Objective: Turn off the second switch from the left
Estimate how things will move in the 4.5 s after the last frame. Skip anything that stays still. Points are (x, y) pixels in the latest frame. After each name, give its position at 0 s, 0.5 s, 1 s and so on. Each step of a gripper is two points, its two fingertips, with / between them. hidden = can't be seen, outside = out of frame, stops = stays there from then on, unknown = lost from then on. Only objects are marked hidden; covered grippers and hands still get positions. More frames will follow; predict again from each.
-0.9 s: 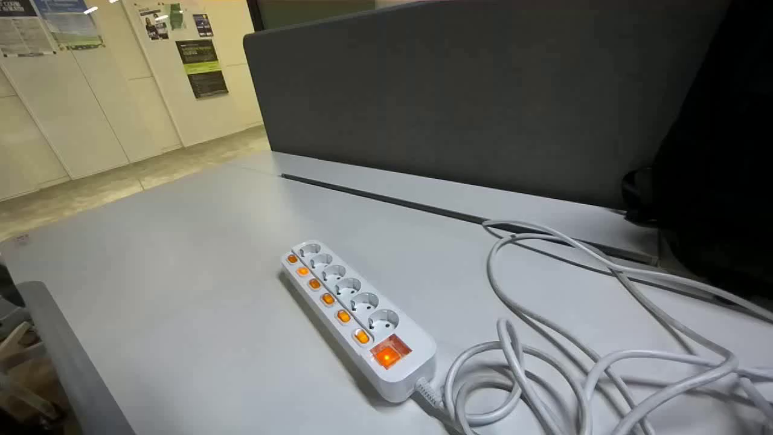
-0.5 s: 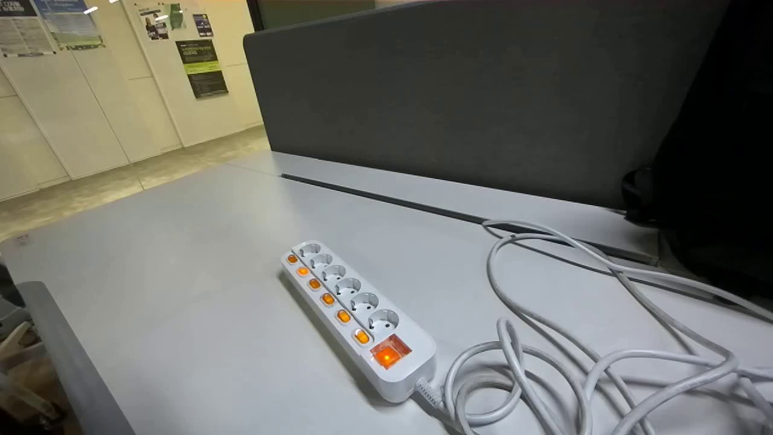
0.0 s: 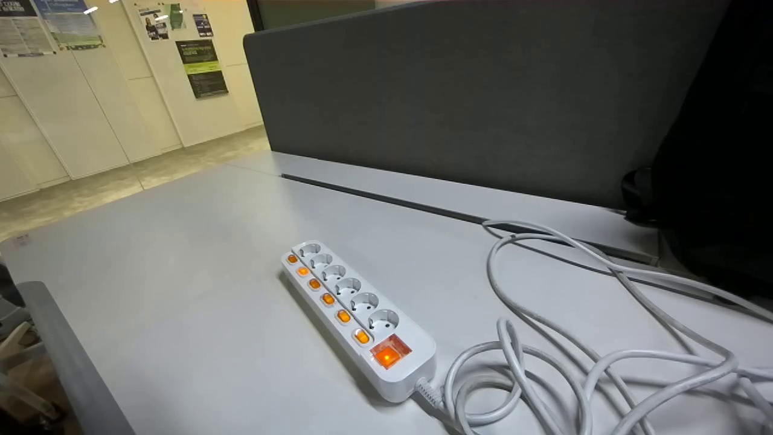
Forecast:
gripper: outside (336, 130)/(266, 105) (294, 239)/(243, 215) (276, 268)/(256, 260) (285, 284)/(285, 284) (286, 283)/(286, 283) (292, 280)/(291, 280) (295, 273)/(295, 273) (305, 269)/(304, 269) (302, 272)/(301, 272)

